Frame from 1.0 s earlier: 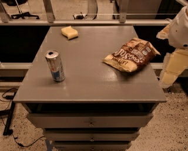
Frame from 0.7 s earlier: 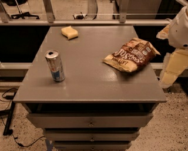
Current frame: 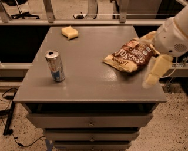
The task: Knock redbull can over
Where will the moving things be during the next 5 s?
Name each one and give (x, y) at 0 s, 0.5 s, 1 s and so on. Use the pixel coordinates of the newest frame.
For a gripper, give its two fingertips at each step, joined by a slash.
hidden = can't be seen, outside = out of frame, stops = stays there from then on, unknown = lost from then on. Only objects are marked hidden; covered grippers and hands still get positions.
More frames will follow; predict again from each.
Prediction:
silver and blue Red Bull can: (55, 66) (55, 66) (55, 66) (55, 66) (55, 66) (55, 66) (55, 66) (56, 64) (59, 58) (67, 46) (80, 46)
robot gripper: (146, 86)/(139, 40) (132, 86)/(124, 41) (118, 85)/(109, 42) (102, 83)/(94, 42) (82, 79)/(78, 40) (68, 77)/(65, 41) (57, 76)/(56, 47) (51, 72)/(53, 51) (54, 60)/(57, 49) (63, 49)/(63, 39) (76, 50)/(75, 41)

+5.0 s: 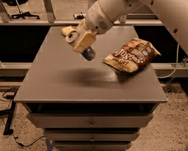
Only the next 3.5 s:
silver and blue Red Bull can: (80, 46) (86, 52) (85, 57) (79, 61) (72, 68) stops
robot gripper: (76, 50)/(75, 41) (82, 56)/(80, 47) (81, 61)/(80, 52) (75, 67)/(73, 53) (74, 76)/(70, 49) (77, 77)/(71, 47) (86, 70)/(80, 36) (95, 63)/(89, 26)

